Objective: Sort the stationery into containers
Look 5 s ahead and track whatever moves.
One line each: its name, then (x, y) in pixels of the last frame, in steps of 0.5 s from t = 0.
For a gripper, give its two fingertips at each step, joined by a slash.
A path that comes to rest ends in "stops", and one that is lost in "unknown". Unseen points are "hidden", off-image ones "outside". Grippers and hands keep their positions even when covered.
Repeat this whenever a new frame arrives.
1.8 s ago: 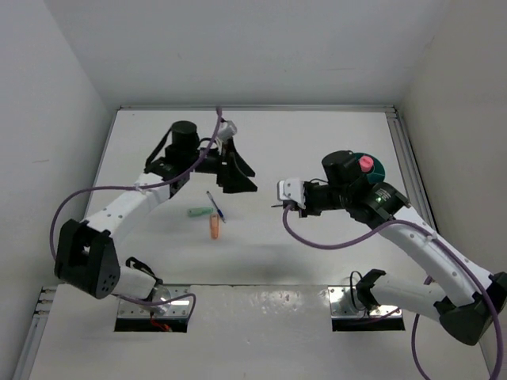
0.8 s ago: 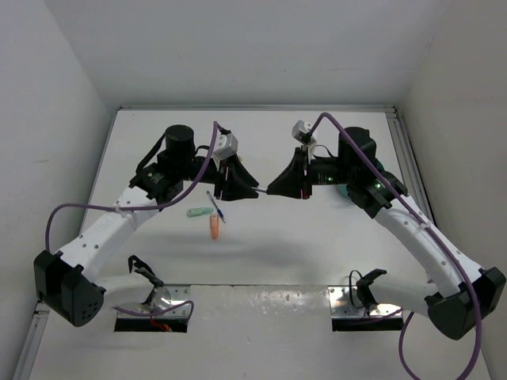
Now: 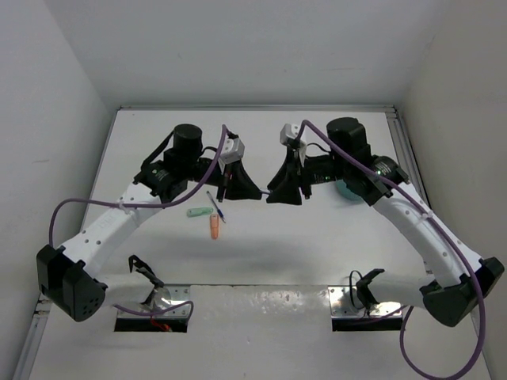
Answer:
blue ballpoint pen: (216, 207) (216, 207) (216, 207) (216, 207) (216, 207) (216, 207) (216, 207) (224, 206) (245, 207) (261, 208) (244, 153)
clear pen cap with blue clip: (265, 192) (266, 200) (268, 200) (271, 202) (287, 209) (298, 207) (301, 202) (303, 201) (304, 201) (306, 200) (304, 184)
left gripper: (262, 192)/(261, 197) (265, 200)/(264, 205) (267, 202)/(266, 207) (259, 192)/(260, 202) (232, 178)/(230, 190) (221, 191)/(207, 193) (219, 197)/(205, 197) (228, 200)/(219, 200) (249, 201)/(245, 201) (265, 202)/(261, 202) (248, 147)/(246, 148)
right gripper: (268, 186)/(266, 200) (273, 191)/(273, 204) (273, 197)/(273, 211) (275, 202)/(274, 209) (291, 209)/(289, 215) (301, 209)/(298, 215) (303, 205)/(301, 210) (305, 205)/(303, 209) (306, 204)/(304, 209) (308, 203)/(306, 207) (304, 188)/(301, 192)

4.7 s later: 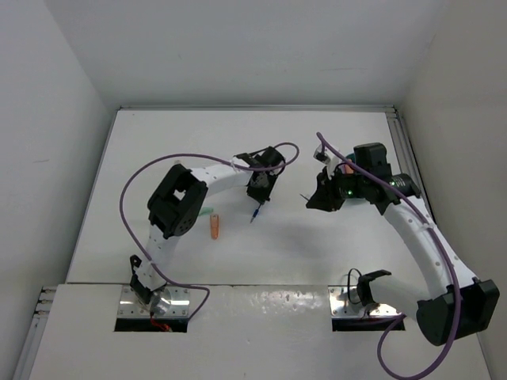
blue ballpoint pen: (260, 207) (232, 107) (250, 98) (256, 100) (260, 103) (263, 107) (261, 110) (258, 113) (257, 113) (259, 103) (263, 98)
clear pen cap with blue clip: (306, 199) (301, 170) (273, 148) (269, 144) (267, 144) (266, 143) (266, 141) (267, 138) (267, 138) (270, 129) (273, 124)
left gripper: (265, 202)/(261, 201) (234, 101)/(234, 104) (250, 91)/(250, 94) (257, 93)/(256, 96) (261, 96)/(260, 99) (263, 99)/(262, 102) (262, 102)/(261, 106) (258, 105)/(257, 108) (258, 105)/(257, 109) (259, 106)/(260, 111) (248, 97)/(253, 106)
right gripper: (308, 202)/(306, 207) (299, 175)/(297, 179) (270, 153)/(268, 157) (266, 149)/(264, 153) (265, 149)/(262, 153) (264, 148)/(261, 152) (264, 145)/(261, 149) (263, 142)/(261, 145) (263, 141)/(261, 145) (265, 130)/(262, 134) (268, 126)/(264, 130)

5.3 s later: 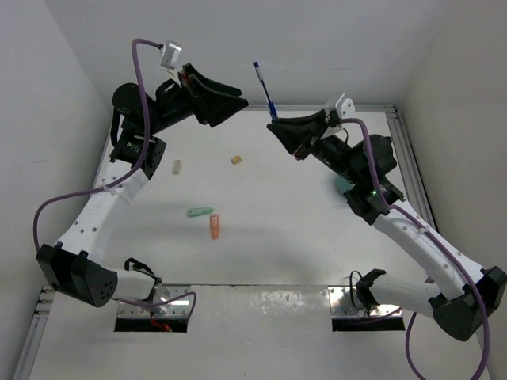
blue ballpoint pen: (266, 95) (262, 100) (258, 106) (256, 109) (254, 110) (253, 111) (253, 115) (252, 119) (252, 124) stops
clear pen cap with blue clip: (276, 121) (272, 126) (269, 131) (268, 134) (266, 136) (264, 137) (263, 141) (261, 145) (260, 149) stops
left gripper: (242, 92)/(248, 103) (246, 90)/(250, 102) (245, 80)/(250, 94) (251, 76)/(254, 87) (256, 77)/(258, 85) (260, 80)/(261, 86) (260, 85)/(262, 91) (260, 90)/(262, 95) (261, 95)/(262, 100) (259, 98)/(260, 103) (260, 100)/(262, 105)
right gripper: (269, 123)/(266, 127) (267, 127)/(264, 131) (265, 132)/(262, 136) (263, 136)/(260, 139) (261, 138)/(258, 142) (260, 139)/(257, 143) (258, 143)/(255, 147) (257, 147)/(254, 151) (256, 151)/(253, 155) stops

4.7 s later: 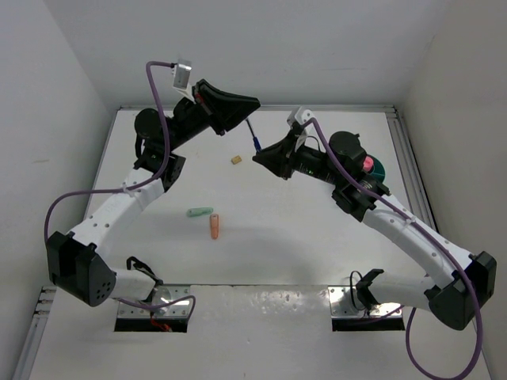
blue ballpoint pen: (250, 127) (252, 127) (256, 126) (255, 122) (256, 127) (253, 135) (252, 147) (253, 163) (254, 171) (256, 179) (259, 181)
clear pen cap with blue clip: (259, 152) (260, 152) (262, 150) (263, 147) (262, 153) (257, 160) (255, 172) (255, 187) (256, 194) (257, 202) (260, 204)
left gripper: (258, 101)/(260, 105) (261, 99)/(263, 104) (264, 97)/(266, 102) (264, 94)/(266, 98) (267, 100)/(269, 105) (266, 109)/(268, 114) (265, 120)/(266, 124) (265, 135)/(265, 139) (265, 147)/(265, 151) (269, 156)/(269, 160) (267, 146)/(261, 160)
right gripper: (255, 154)/(252, 158) (256, 154)/(253, 158) (257, 152)/(255, 156) (258, 150)/(256, 154) (265, 135)/(253, 153) (275, 139)/(261, 158) (273, 147)/(264, 161) (283, 158)/(277, 186) (259, 187)/(260, 209) (257, 190)/(257, 204) (257, 197)/(257, 205)

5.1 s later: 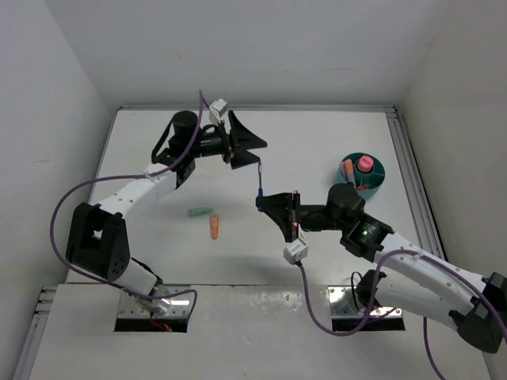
red pen: (361, 188) hidden (361, 188) (361, 188) (361, 188) hidden hidden hidden (345, 174) stops
left gripper: (267, 144)/(260, 160) (223, 109)/(221, 113) (205, 123)/(222, 137) (206, 125)/(223, 140) (207, 127)/(223, 141) (209, 128)/(224, 140) (211, 131)/(225, 141) (209, 139)/(221, 147) (207, 148)/(216, 154) (198, 176)/(183, 180) (189, 167)/(171, 166)
right gripper: (257, 199)/(257, 205) (319, 155)/(316, 160) (353, 149)/(352, 156) (357, 164)/(358, 170) (354, 178)/(355, 183) (348, 176)/(349, 180) (338, 166)/(339, 174) (335, 156)/(334, 166) (333, 146)/(329, 157) (329, 153)/(326, 164) (318, 174)/(334, 189)

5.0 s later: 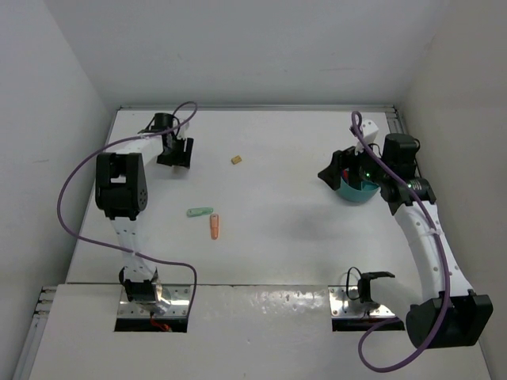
off-white rectangular eraser: (177, 166) (191, 177) (241, 184) (249, 185) (252, 180) (257, 180) (321, 154) (376, 187) (377, 183) (372, 183) (368, 187)
left gripper: (189, 167)/(170, 165) (193, 178)/(189, 179) (243, 183)/(240, 187) (251, 183)/(249, 188) (252, 176)/(252, 187) (251, 167)/(258, 191) (255, 175)/(235, 188) (249, 170)/(238, 179) (240, 165)/(232, 173) (238, 162)/(230, 168) (239, 162)/(231, 165)
right gripper: (318, 175)/(334, 189) (307, 168)/(325, 180) (277, 173)/(277, 176) (269, 174)/(272, 178) (263, 175)/(271, 180) (261, 175)/(265, 179) (322, 150)/(325, 154) (373, 184)/(377, 188) (375, 180)/(379, 184) (365, 173)/(373, 178) (355, 168)/(366, 174)

